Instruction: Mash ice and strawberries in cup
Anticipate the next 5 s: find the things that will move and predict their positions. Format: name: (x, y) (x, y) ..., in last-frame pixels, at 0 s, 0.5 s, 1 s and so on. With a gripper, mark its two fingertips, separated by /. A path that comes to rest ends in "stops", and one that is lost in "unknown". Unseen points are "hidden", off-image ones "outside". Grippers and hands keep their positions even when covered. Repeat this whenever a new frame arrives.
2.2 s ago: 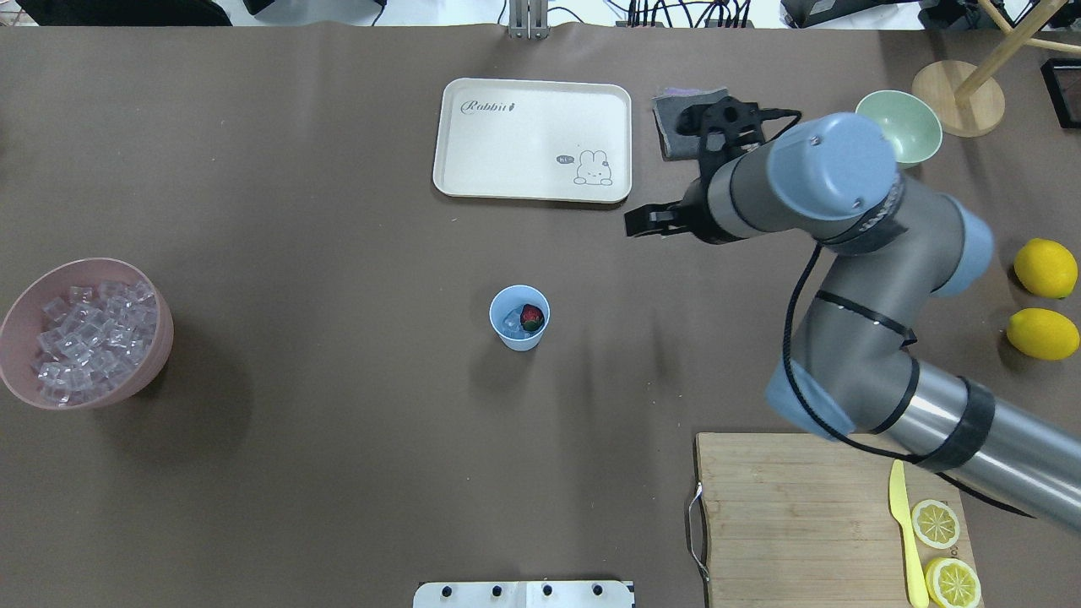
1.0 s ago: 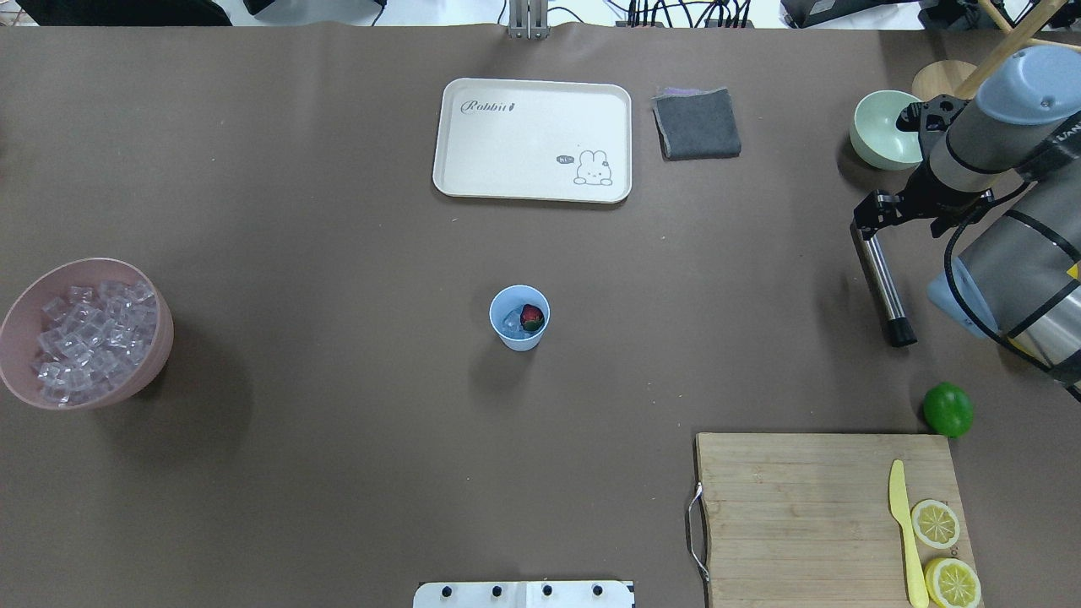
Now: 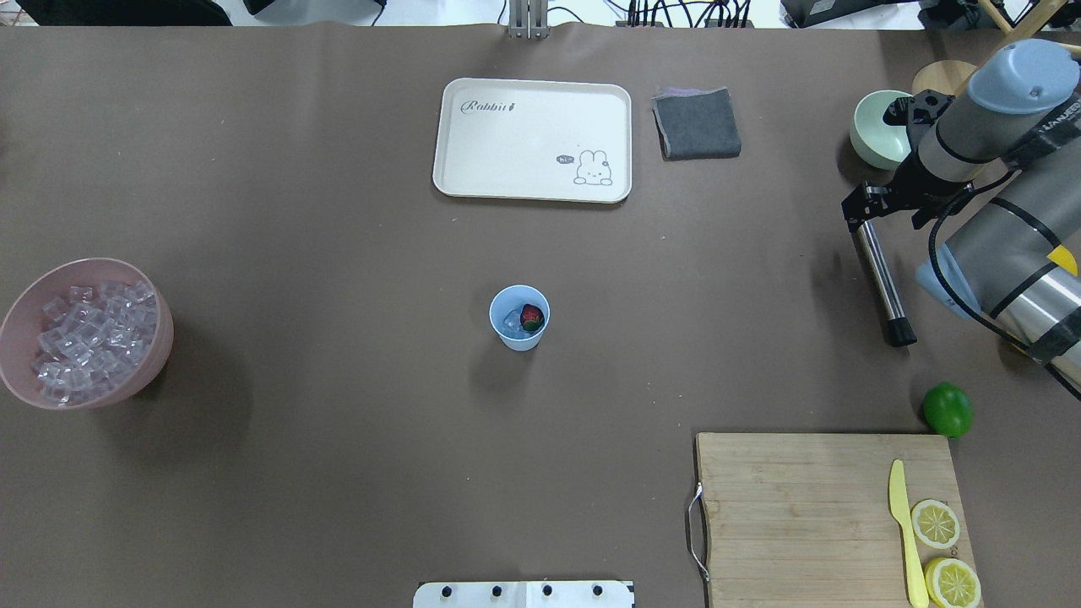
steel muddler with black tip: (882, 282) (882, 282) (882, 282) (883, 280) (880, 255) (876, 228) (864, 170) (796, 130) (704, 98) (640, 112) (585, 149)
robot's right gripper: (852, 227)/(912, 224) (842, 241)/(900, 236) (851, 246)/(894, 243) (859, 246)/(884, 244) (860, 234)/(878, 233) (857, 191)/(876, 189) (843, 118)/(864, 114) (787, 65)/(809, 60) (696, 56)/(718, 51) (621, 74)/(644, 71) (580, 106)/(604, 104)

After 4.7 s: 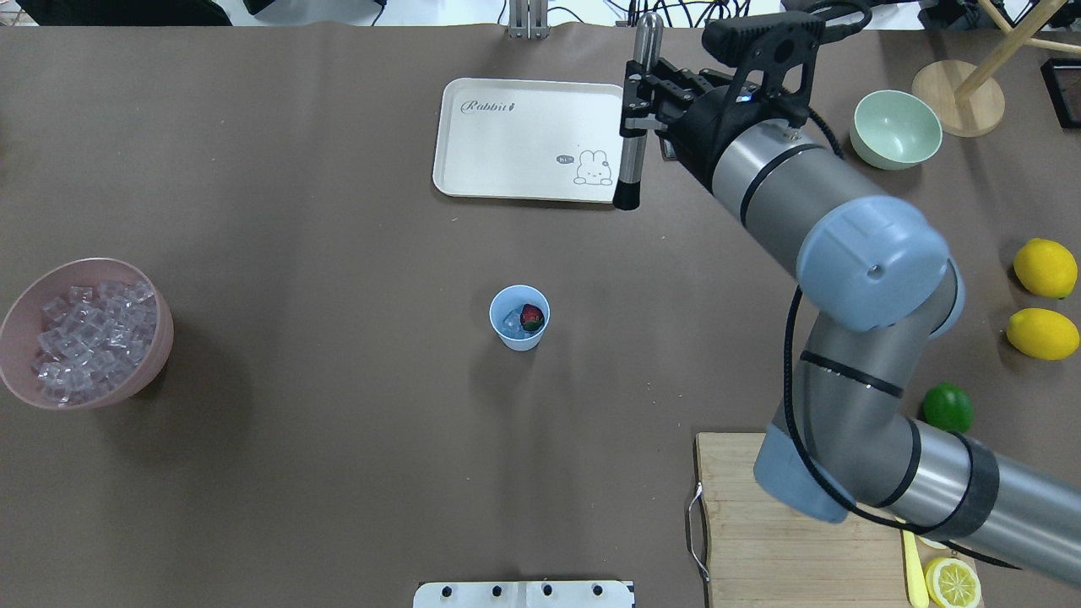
steel muddler with black tip: (637, 113) (583, 159) (575, 191) (561, 222) (541, 251) (530, 265) (527, 267) (525, 268) (523, 269) (517, 273) (517, 260)
robot's right gripper: (601, 86)/(626, 83) (581, 109)/(606, 107) (573, 148)/(598, 147) (558, 201)/(582, 198) (535, 226)/(559, 223) (520, 235)/(544, 232) (517, 239)/(541, 236) (508, 235)/(532, 232) (511, 238)/(534, 234) (505, 243)/(528, 239) (504, 228)/(527, 224)

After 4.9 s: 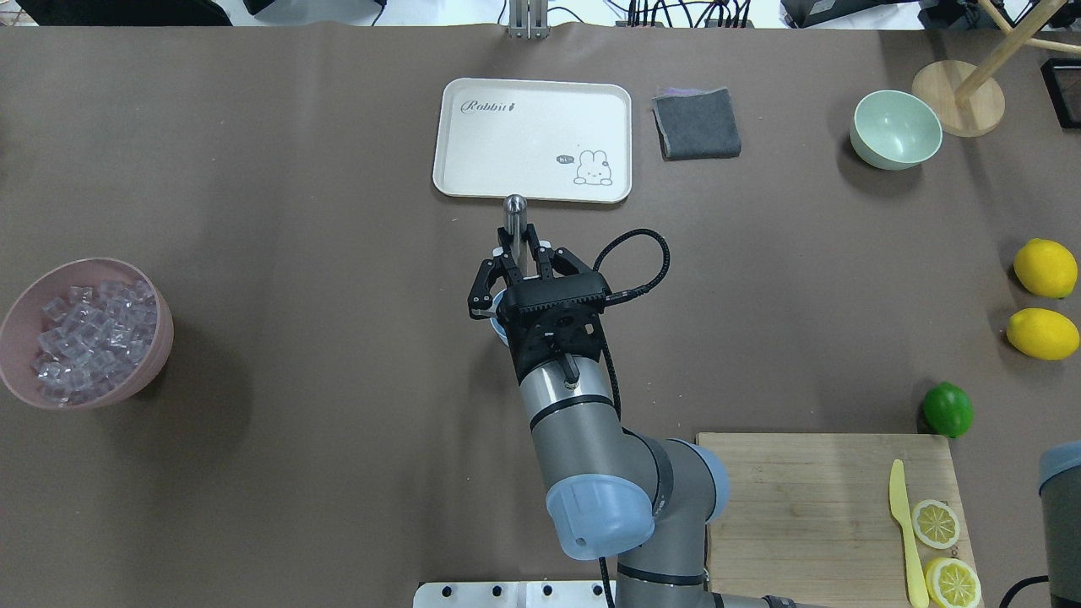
steel muddler with black tip: (517, 262) (518, 240) (518, 253) (517, 268) (514, 271) (513, 243) (534, 202) (599, 174) (740, 147) (825, 168) (863, 212)
robot's right gripper: (504, 231)/(526, 228) (506, 209)/(530, 205) (507, 223)/(530, 218) (505, 239)/(527, 234) (501, 248)/(523, 243) (491, 223)/(515, 217) (517, 163)/(542, 158) (629, 123)/(650, 119) (745, 98)/(764, 98) (820, 116)/(838, 117) (858, 180)/(876, 180)

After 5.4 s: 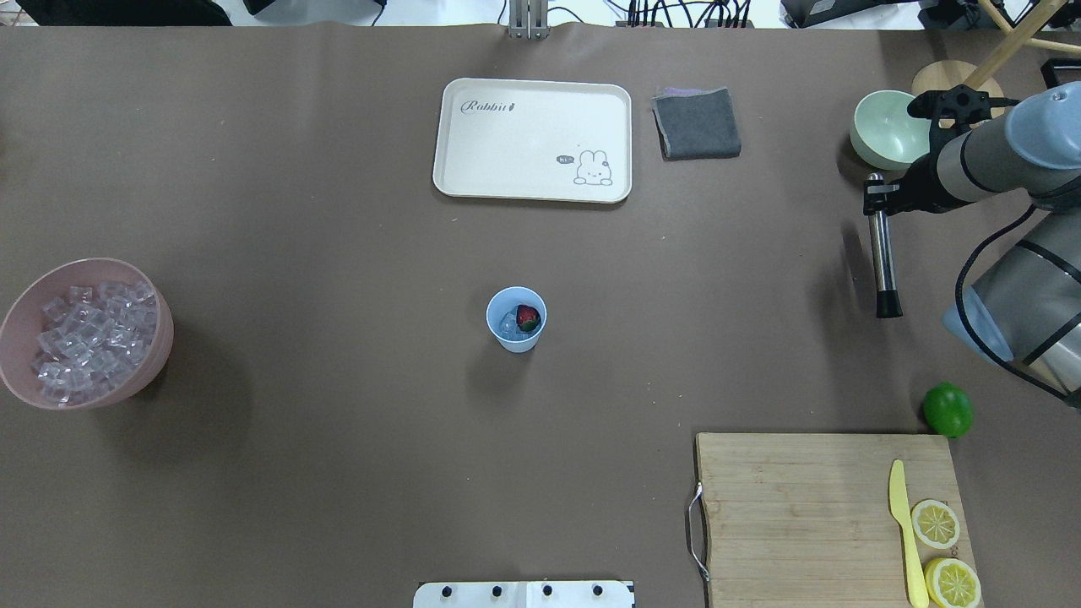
steel muddler with black tip: (882, 247) (882, 272) (878, 284) stops
robot's right gripper: (866, 211)/(884, 211) (864, 240)/(882, 239) (853, 248)/(879, 247) (864, 226)/(924, 225) (989, 173)/(1057, 170) outside outside outside outside outside outside

